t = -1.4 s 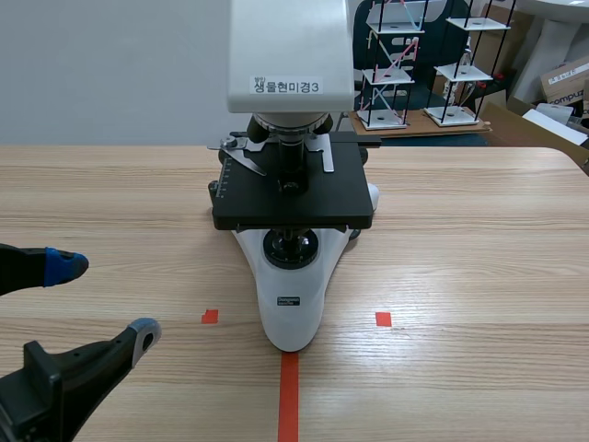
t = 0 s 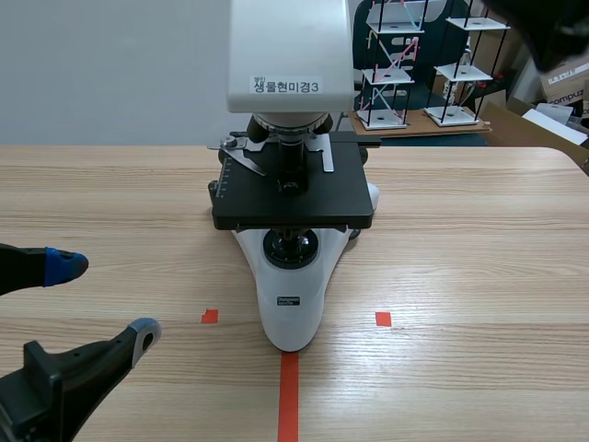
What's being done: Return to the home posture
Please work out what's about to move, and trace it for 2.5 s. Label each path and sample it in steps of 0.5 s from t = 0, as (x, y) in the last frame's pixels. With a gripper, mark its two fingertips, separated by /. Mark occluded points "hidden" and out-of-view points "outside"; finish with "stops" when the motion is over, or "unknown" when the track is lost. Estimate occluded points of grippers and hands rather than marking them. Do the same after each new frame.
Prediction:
robot's right gripper: outside (458, 244)/(519, 180) (441, 293)/(509, 213) stops

